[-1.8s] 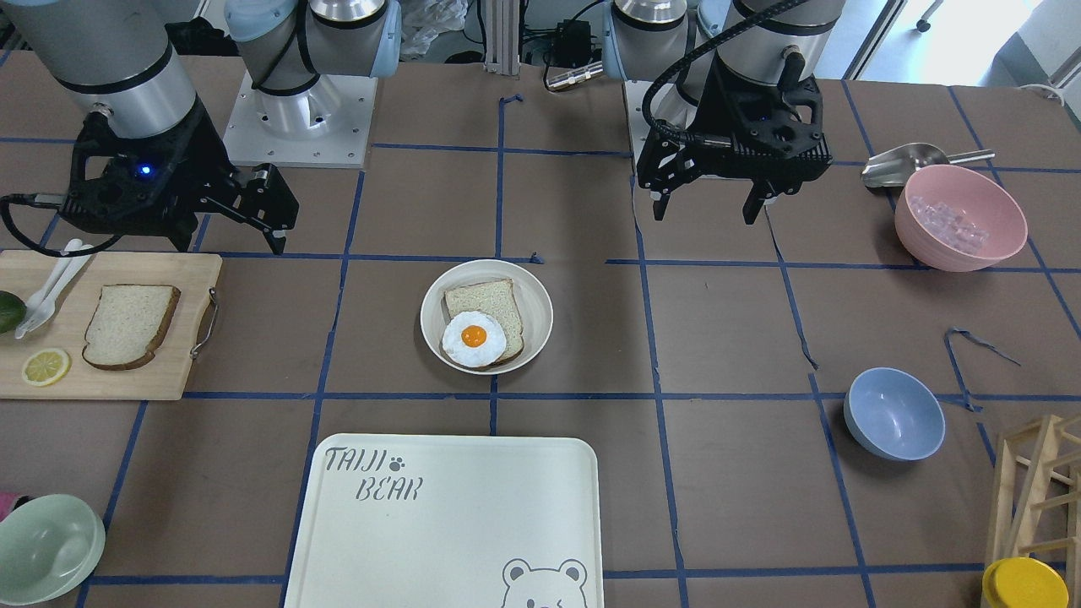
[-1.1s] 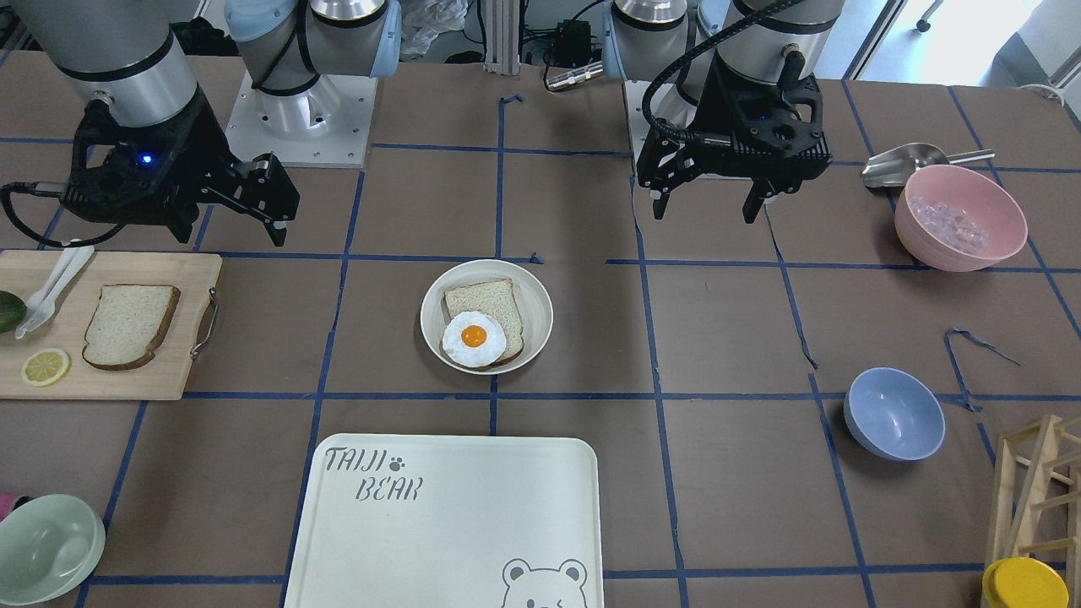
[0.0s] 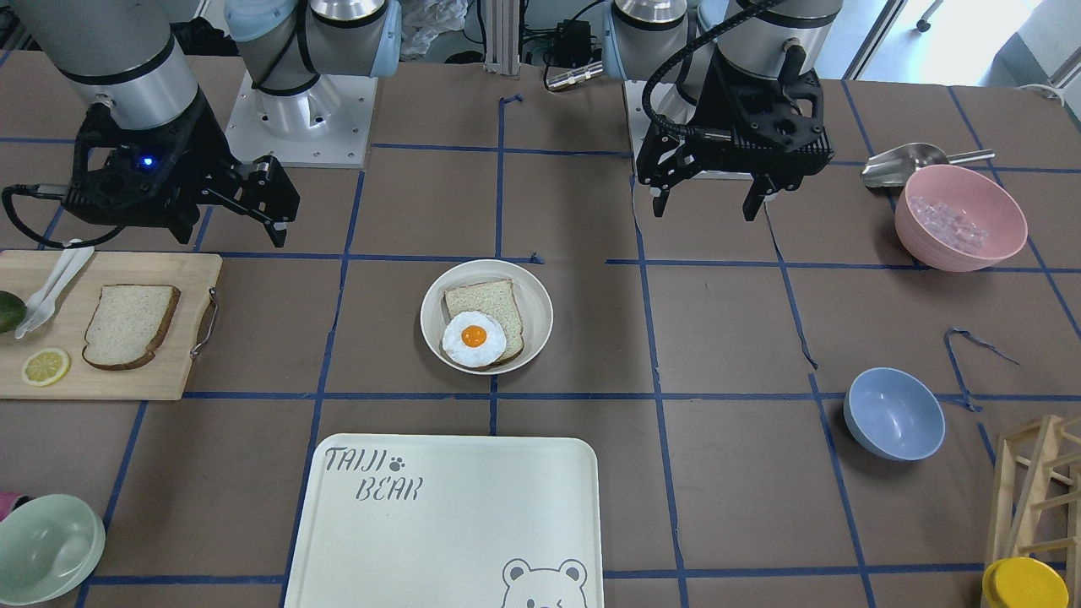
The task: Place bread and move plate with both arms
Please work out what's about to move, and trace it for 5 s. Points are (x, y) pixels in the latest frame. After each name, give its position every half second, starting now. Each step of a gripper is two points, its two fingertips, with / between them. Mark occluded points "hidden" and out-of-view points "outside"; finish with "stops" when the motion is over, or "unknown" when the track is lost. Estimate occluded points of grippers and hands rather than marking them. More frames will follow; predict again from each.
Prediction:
robot's right gripper: (279, 240)/(193, 237) (278, 240)/(192, 237) (279, 241)/(193, 237) (279, 243)/(194, 239) (275, 250)/(191, 246) (240, 272)/(158, 262) (182, 316)/(106, 299) (149, 342)/(87, 321) (158, 348)/(108, 326) (171, 352)/(125, 331) (168, 351)/(128, 332)

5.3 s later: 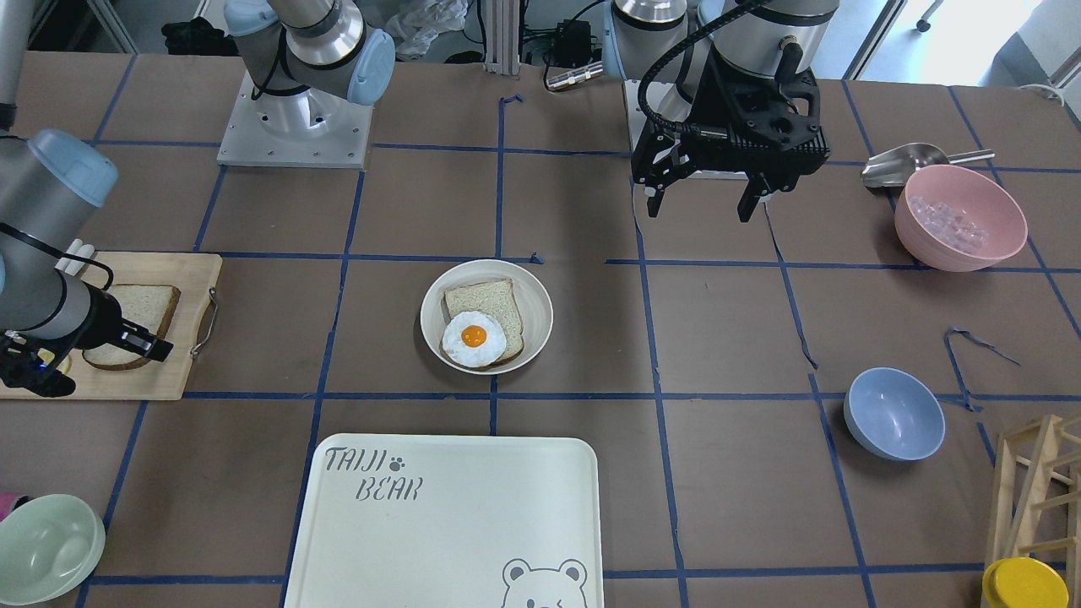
dark-crusted bread slice: (130, 324) (131, 324) (132, 325) (134, 326) (132, 325) (128, 325) (145, 325) (253, 327) (341, 324) (411, 317) (478, 311)
robot's right gripper: (167, 351)/(130, 333) (165, 356)/(128, 339) (157, 353)/(140, 344) (152, 350)/(150, 349) (143, 345)/(141, 344) (124, 339)/(121, 338) (143, 338)/(140, 337) (258, 340)/(255, 339) (372, 322)/(370, 321) (463, 299)/(461, 298) (495, 307)/(493, 306)

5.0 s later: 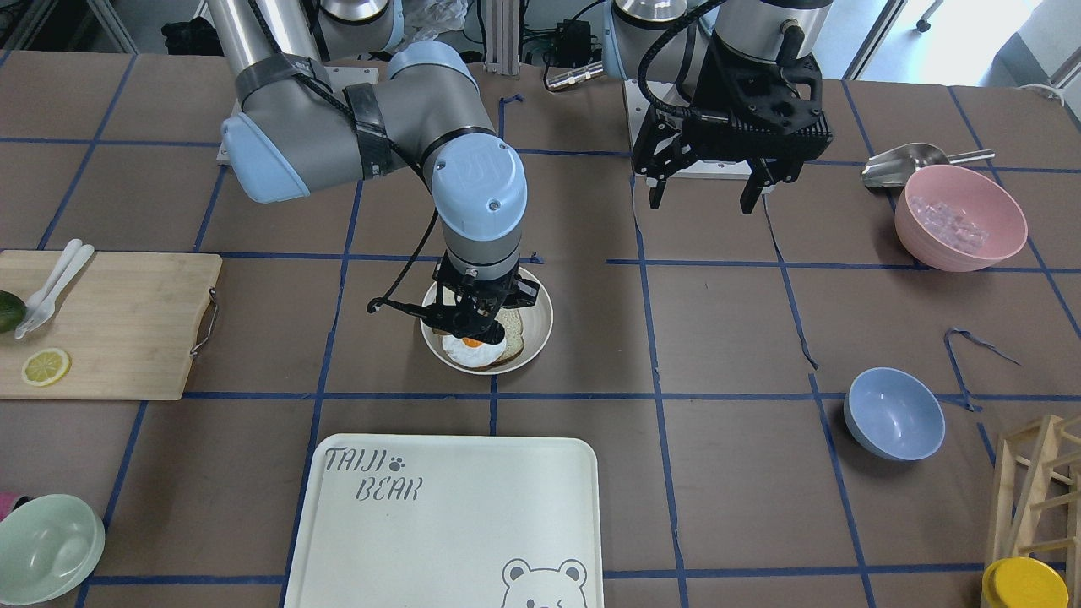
robot's left gripper: (737, 207)/(655, 203) (736, 208)/(654, 204) (737, 207)/(655, 203) (736, 208)/(654, 204) (729, 221)/(650, 218) (702, 253)/(629, 252) (625, 283)/(558, 282) (601, 297)/(541, 295) (594, 303)/(539, 303) (585, 307)/(535, 309) (574, 314)/(530, 316)
robot's right gripper: (495, 306)/(492, 306) (502, 315)/(497, 314) (523, 324)/(471, 316) (473, 333)/(405, 329) (372, 323)/(299, 320) (303, 271)/(225, 267) (285, 264)/(202, 258) (283, 245)/(198, 240) (284, 230)/(199, 225) (288, 218)/(204, 215) (290, 214)/(206, 212)

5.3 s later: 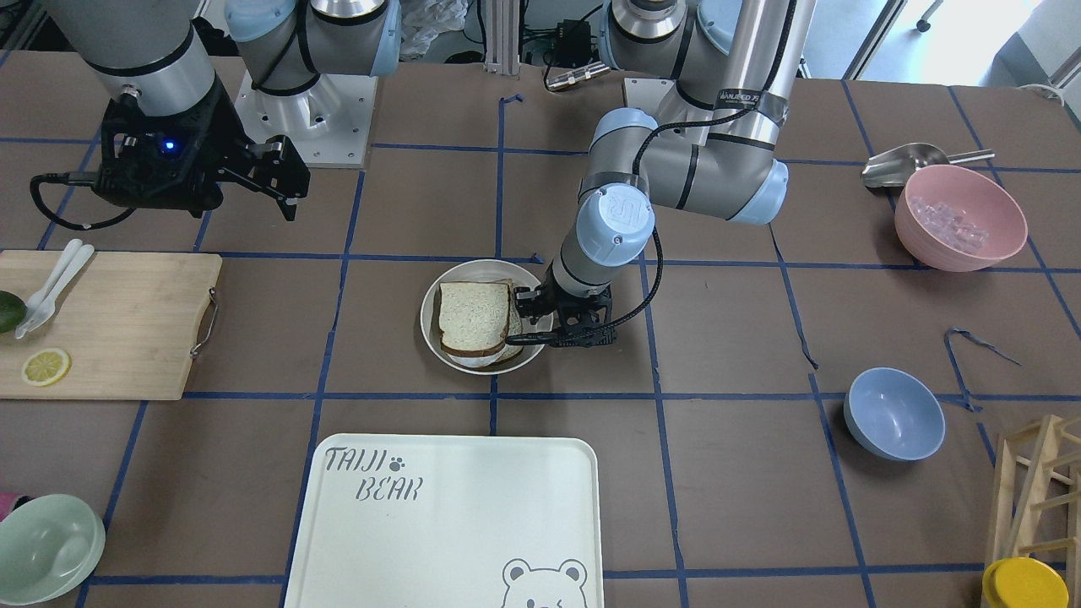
dark-crusted bread slice: (475, 317) (468, 327) (461, 336) (454, 351) (444, 388) (433, 424) (432, 461) (435, 497) (437, 534) stops
round white plate: (486, 316) (481, 324) (475, 332) (469, 346) (460, 382) (450, 418) (450, 454) (453, 491) (456, 527) stops
pale bread slice: (485, 319) (480, 328) (476, 336) (471, 351) (462, 387) (453, 423) (452, 459) (453, 496) (454, 532) stops
fried egg: (475, 339) (470, 349) (466, 359) (461, 375) (453, 414) (445, 452) (444, 491) (446, 529) (448, 568) hidden hidden
robot's left gripper: (557, 315)/(530, 317) (536, 316)/(532, 316) (533, 320)/(530, 320) (536, 326)/(533, 326) (536, 347)/(533, 347) (530, 395)/(527, 395) (531, 459)/(528, 459) (534, 500)/(531, 500) (532, 513)/(529, 513) (534, 514)/(529, 514) (571, 505)/(530, 504)

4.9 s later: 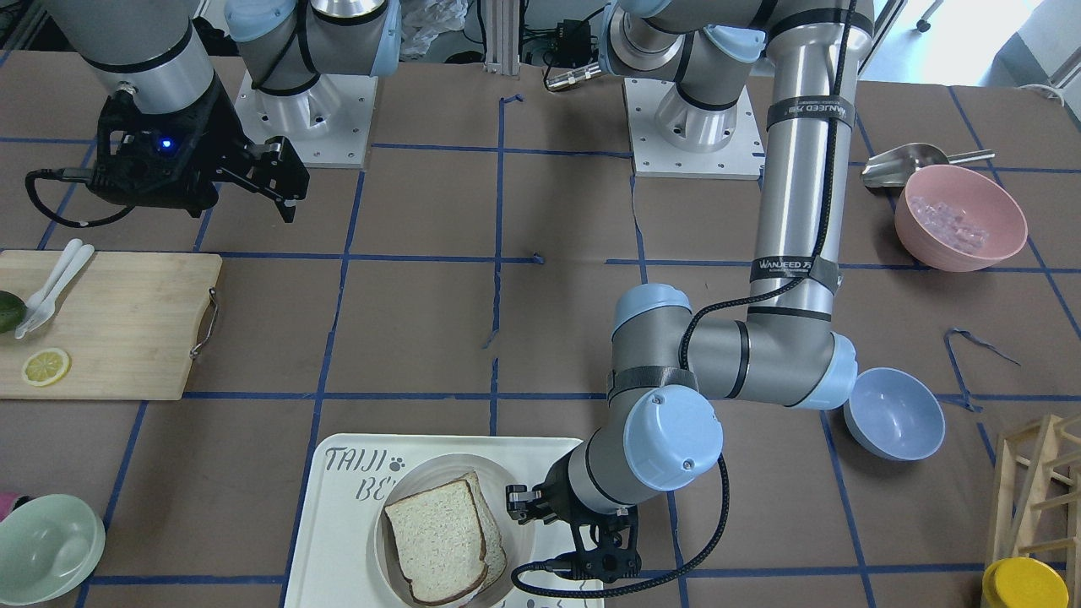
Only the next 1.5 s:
robot's left gripper: (550, 511)/(523, 511) (622, 469)/(568, 465) (686, 348)/(616, 342) (712, 228)/(635, 221)

